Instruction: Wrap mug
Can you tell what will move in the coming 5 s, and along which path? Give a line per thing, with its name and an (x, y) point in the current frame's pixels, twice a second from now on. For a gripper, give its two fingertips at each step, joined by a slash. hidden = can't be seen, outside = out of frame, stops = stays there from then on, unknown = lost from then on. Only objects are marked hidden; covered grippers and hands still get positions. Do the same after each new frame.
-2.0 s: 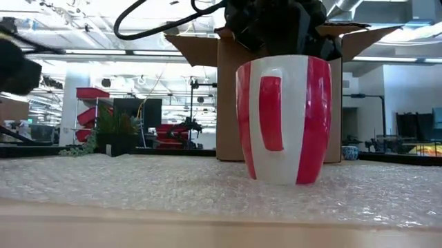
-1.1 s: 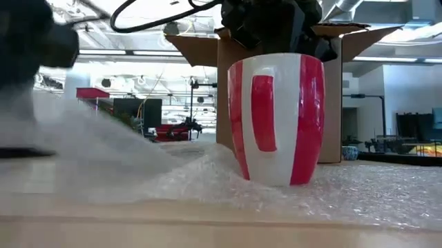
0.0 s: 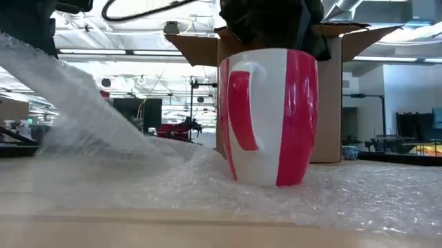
red and white striped mug: (268, 116) (264, 105) (269, 103) (290, 115) (299, 120) stops
clear bubble wrap sheet: (218, 158) (213, 150) (210, 144) (208, 144) (223, 144) (262, 143) (301, 141) (311, 140) (318, 131) (318, 124) (318, 124)
left gripper: (54, 73)/(45, 72) (65, 45)/(57, 44) (71, 24)/(62, 24) (68, 14)/(58, 14) (72, 7)/(62, 7) (77, 4)/(68, 4) outside outside outside outside outside
right gripper: (274, 86)/(296, 90) (267, 77)/(289, 81) (271, 76)/(293, 80) (294, 87)/(312, 90) (304, 87)/(321, 90) (312, 50)/(318, 56) (321, 0)/(313, 10) outside outside outside outside

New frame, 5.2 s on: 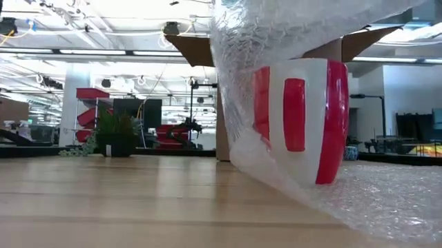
red and white striped mug: (301, 121) (301, 121) (301, 121) (301, 121) (301, 121) (302, 120) (305, 120) (321, 117) (306, 120) stops
clear bubble wrap sheet: (318, 124) (322, 115) (323, 114) (323, 114) (322, 114) (326, 115) (338, 118) (349, 118) (343, 116) stops
right gripper: outside outside (405, 2)/(422, 10) (399, 3)/(419, 12) outside outside (402, 7)/(416, 12) outside (399, 10)/(413, 17) outside (289, 54)/(301, 52)

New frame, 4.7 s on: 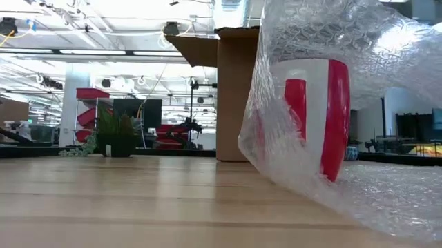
clear bubble wrap sheet: (342, 116) (343, 117) (352, 121) (352, 120) (351, 119) (350, 118) (349, 118) (349, 118) (349, 118) (347, 120) (342, 118)
right gripper: outside (289, 54)/(301, 52) (294, 93)/(307, 93) (298, 88)/(311, 88) (302, 83)/(315, 83) (308, 61)/(320, 61) (316, 24)/(328, 24) (319, 10)/(331, 10) (319, 14)/(331, 14) (312, 65)/(326, 65) outside

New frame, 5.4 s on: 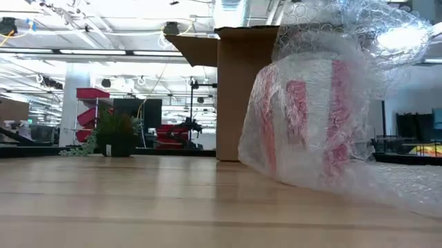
clear bubble wrap sheet: (336, 116) (338, 122) (339, 124) (340, 125) (335, 124) (328, 126) (329, 130) (330, 130) (331, 132) (331, 132) (335, 134)
right gripper: outside (311, 76)/(323, 76) (332, 42)/(339, 41) (350, 39)/(357, 37) (333, 55)/(343, 53) (297, 64)/(308, 64) (309, 68)/(319, 68) (310, 71)/(320, 71) (303, 96)/(314, 96) (290, 28)/(297, 28) (301, 86)/(311, 86)

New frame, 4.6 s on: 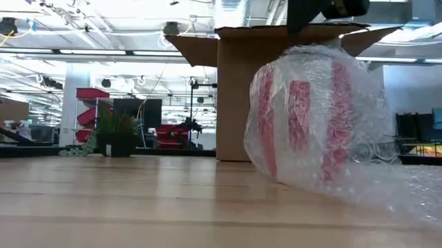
red and white striped mug: (305, 121) (308, 121) (307, 121) (306, 121) (306, 121) (306, 121) (306, 121) (306, 121) (306, 121) (330, 121) (323, 121)
clear bubble wrap sheet: (331, 132) (336, 134) (336, 134) (336, 134) (336, 134) (338, 134) (344, 132) (353, 124) (356, 116) (359, 124) (359, 118)
left gripper: outside outside outside outside outside outside (184, 7)/(179, 23) (230, 41)/(219, 71) (246, 76)/(233, 106) (279, 79)/(263, 106) (223, 9)/(217, 43)
right gripper: (289, 32)/(296, 32) (304, 100)/(315, 100) outside outside outside outside outside (389, 59)/(397, 61) (333, 48)/(343, 50) (311, 45)/(321, 47) (307, 40)/(319, 41)

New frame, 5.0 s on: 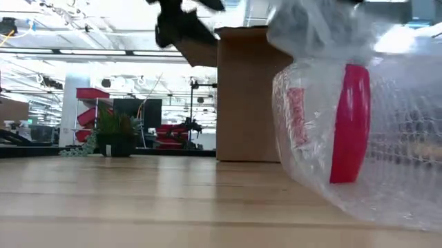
red and white striped mug: (323, 121) (325, 122) (328, 122) (329, 123) (334, 123) (340, 125) (336, 125) (333, 125) (333, 125) (335, 126) (338, 126)
clear bubble wrap sheet: (359, 118) (355, 119) (351, 120) (351, 125) (355, 124) (356, 117) (347, 122) (338, 126) (338, 126) (343, 126) (347, 126)
left gripper: (223, 9)/(217, 43) (218, 5)/(212, 32) (213, 1)/(208, 22) (212, 0)/(207, 25) (214, 0)/(207, 32) outside outside outside outside outside outside
right gripper: (307, 40)/(319, 41) outside outside outside (322, 76)/(335, 76) (320, 73)/(332, 73) (324, 75)/(335, 75) (327, 77)/(337, 77) (296, 68)/(305, 66) (303, 70)/(312, 70) (309, 73)/(320, 73)

